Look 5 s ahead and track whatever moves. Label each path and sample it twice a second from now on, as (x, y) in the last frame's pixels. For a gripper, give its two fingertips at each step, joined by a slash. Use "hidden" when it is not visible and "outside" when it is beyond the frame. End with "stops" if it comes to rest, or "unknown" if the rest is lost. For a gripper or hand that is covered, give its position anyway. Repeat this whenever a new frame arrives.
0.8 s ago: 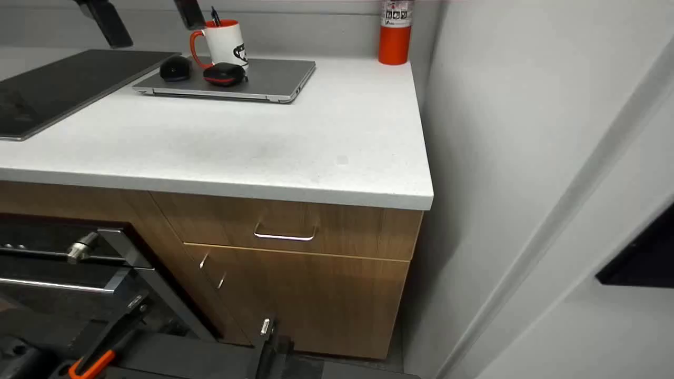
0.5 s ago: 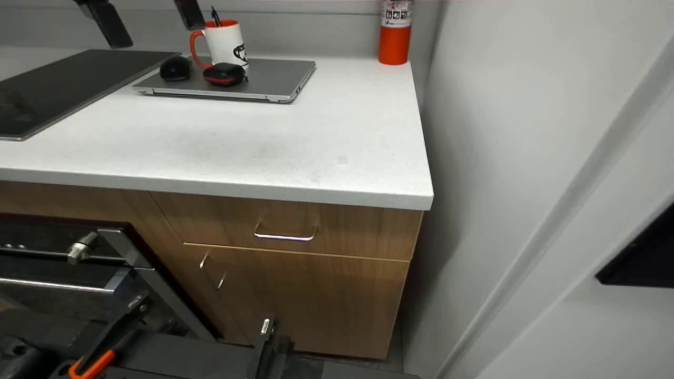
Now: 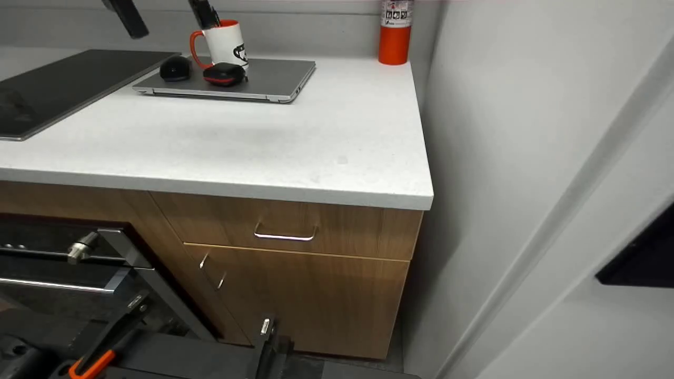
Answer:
black robot gripper: (140, 36)/(210, 26) (163, 41)/(223, 48) (165, 36)/(224, 43) (162, 9)/(219, 17) (162, 0)/(217, 8) (168, 0)/(221, 8) (178, 0)/(230, 9) (183, 0)/(232, 2) (183, 1)/(229, 9) stops

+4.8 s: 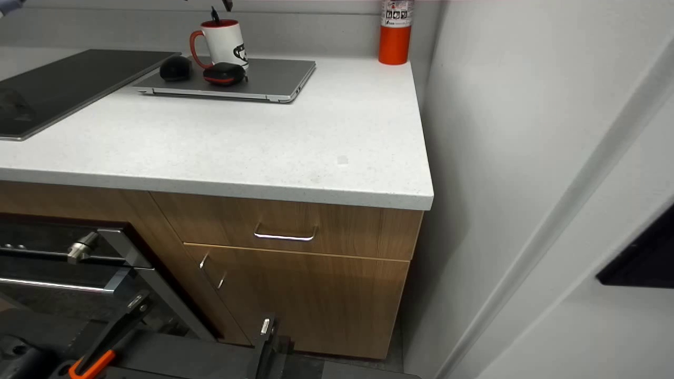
black pen: (221, 37) (221, 37) (221, 37) (221, 37) (218, 27) (227, 12) (250, 0) (298, 10) (313, 54) (306, 86) (306, 89)
black robot gripper: (185, 1)/(229, 12) (185, 3)/(228, 12) (186, 5)/(227, 12) (199, 14)/(223, 17) (209, 8)/(219, 9) outside outside outside (311, 25)/(319, 27) (305, 55)/(315, 53) (297, 50)/(325, 49)

